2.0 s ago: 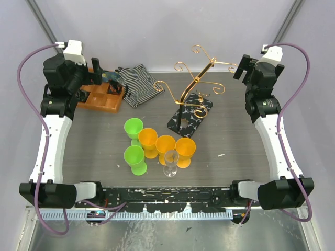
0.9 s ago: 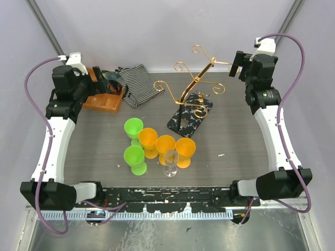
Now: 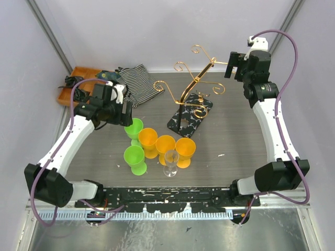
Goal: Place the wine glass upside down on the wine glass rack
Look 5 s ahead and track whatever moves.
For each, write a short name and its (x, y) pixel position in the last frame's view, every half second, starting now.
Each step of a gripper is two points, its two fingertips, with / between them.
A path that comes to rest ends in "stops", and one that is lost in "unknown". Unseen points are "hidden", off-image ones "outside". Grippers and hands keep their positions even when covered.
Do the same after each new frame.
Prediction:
green plastic wine glass: (135, 131) (133, 130) (121, 97) (124, 76) (127, 55) (128, 53) (129, 55) (130, 56) (131, 57) (131, 57) (160, 55)
robot's left gripper: (116, 119)/(132, 122) (126, 126)/(126, 126) (110, 92)/(110, 92) (101, 54)/(101, 54) (111, 56)/(111, 56) (111, 56)/(111, 56) (113, 58)/(113, 58) (116, 58)/(116, 58) (117, 59)/(117, 59) (115, 62)/(127, 66) (113, 80)/(128, 85)
robot's right gripper: (229, 68)/(251, 70) (229, 68)/(251, 71) (222, 63)/(242, 67) (183, 55)/(192, 65) (161, 51)/(164, 62) (143, 50)/(142, 60) (138, 44)/(134, 51) (134, 47)/(132, 53) (134, 47)/(133, 49) (133, 47)/(133, 49) (159, 30)/(160, 31)

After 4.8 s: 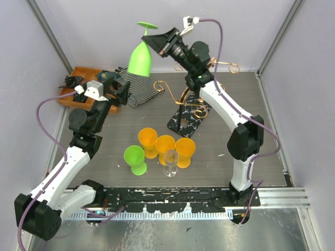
green plastic wine glass: (141, 53) (199, 61) (235, 76) (236, 95) (233, 94) (229, 92) (225, 89) (223, 84) (222, 80) (226, 77) (230, 79)
robot's left gripper: (114, 76)/(129, 81) (110, 81)/(127, 85) (110, 80)/(128, 83) (109, 80)/(127, 83) stops
robot's right gripper: (143, 38)/(144, 38) (212, 35)/(214, 35) (243, 64)/(246, 64) (239, 84)/(242, 84) (235, 85)/(237, 84) (230, 86)/(232, 86) (226, 78)/(228, 78) (225, 75)/(227, 75) (224, 72)/(226, 72) (228, 68)/(230, 68) (234, 69)/(236, 69)

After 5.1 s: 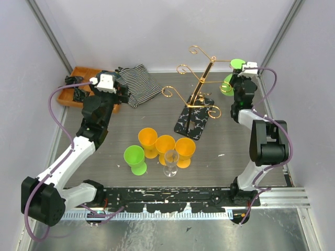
green plastic wine glass: (231, 79) (229, 83) (227, 81) (230, 81) (234, 84) (238, 87) stops
robot's left gripper: (107, 81)/(126, 84) (104, 80)/(124, 83) (104, 82)/(123, 85) (104, 85)/(124, 87) (104, 88)/(124, 91) (107, 89)/(127, 92) (117, 98)/(135, 105) (125, 111)/(139, 120) (132, 119)/(146, 128) (138, 125)/(146, 132) (143, 128)/(143, 128)
robot's right gripper: (235, 70)/(237, 70) (231, 73)/(233, 73) (228, 72)/(230, 72) (223, 78)/(240, 78) (231, 84)/(250, 85) (238, 91)/(258, 94) (246, 71)/(267, 78) (220, 69)/(239, 73) (208, 69)/(227, 71) (207, 69)/(226, 71) (206, 69)/(225, 71)

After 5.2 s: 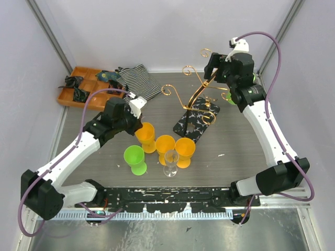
orange plastic wine glass: (146, 137) (135, 107) (133, 69) (145, 57) (153, 55) (155, 55) (157, 54) (156, 52) (158, 51) (180, 55) (202, 73)
robot's left gripper: (142, 125)/(142, 125) (124, 98)/(124, 98) (120, 60)/(120, 60) (134, 53)/(134, 53) (141, 53)/(141, 53) (145, 55)/(145, 55) (145, 54)/(145, 54) (145, 54)/(145, 54) (133, 67)/(149, 79) (123, 66)/(141, 76) (123, 64)/(141, 74)
robot's right gripper: (205, 69)/(224, 71) (199, 65)/(216, 69) (184, 58)/(194, 65) (166, 47)/(170, 57) (159, 41)/(160, 51) (153, 43)/(153, 50) (153, 42)/(154, 49) (158, 38)/(158, 39) (158, 33)/(159, 34) (179, 33)/(181, 33) (205, 61)/(207, 60)

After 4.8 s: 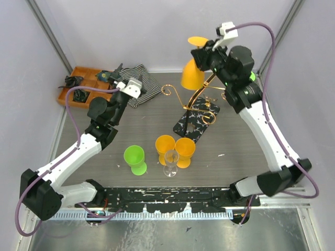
orange plastic wine glass: (194, 67) (221, 87) (223, 106) (229, 107) (227, 98) (211, 102) (209, 101) (209, 101) (209, 99) (210, 94) (209, 93)
robot's left gripper: (123, 64)/(141, 74) (124, 62)/(143, 72) (128, 63)/(146, 73) (147, 59)/(162, 74) (171, 66)/(180, 86) (181, 66)/(188, 83) (190, 74)/(194, 85) (194, 75)/(196, 79) (195, 77)/(195, 77) (192, 74)/(192, 74) (191, 74)/(191, 74)
robot's right gripper: (193, 51)/(195, 50) (218, 70)/(221, 70) (222, 98)/(225, 97) (223, 97)/(226, 96) (222, 79)/(225, 77) (199, 88)/(201, 86) (197, 87)/(199, 85) (196, 88)/(198, 87) (197, 86)/(199, 85) (198, 87)/(205, 82) (196, 86)/(204, 80)

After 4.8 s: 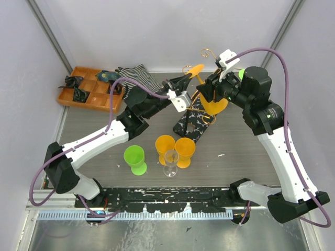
orange plastic wine glass: (209, 93) (209, 92) (208, 92) (208, 94) (215, 98) (226, 105) (225, 109) (221, 113) (216, 115) (215, 111) (216, 111)
robot's left gripper: (192, 74)/(192, 74) (191, 74)/(191, 74) (191, 75)/(191, 75) (190, 75)/(191, 76) (183, 68)/(187, 75) (170, 66)/(176, 72) (166, 65)/(172, 71) (161, 64)/(167, 69) (159, 62)/(165, 67) stops
robot's right gripper: (197, 87)/(204, 81) (195, 84)/(203, 78) (196, 81)/(199, 78) (195, 81)/(196, 80) (202, 77)/(204, 76) (224, 85)/(226, 84) (227, 101)/(229, 101) (221, 105)/(222, 105) (217, 102)/(219, 102) (217, 98)/(219, 98) (218, 97)/(219, 97)

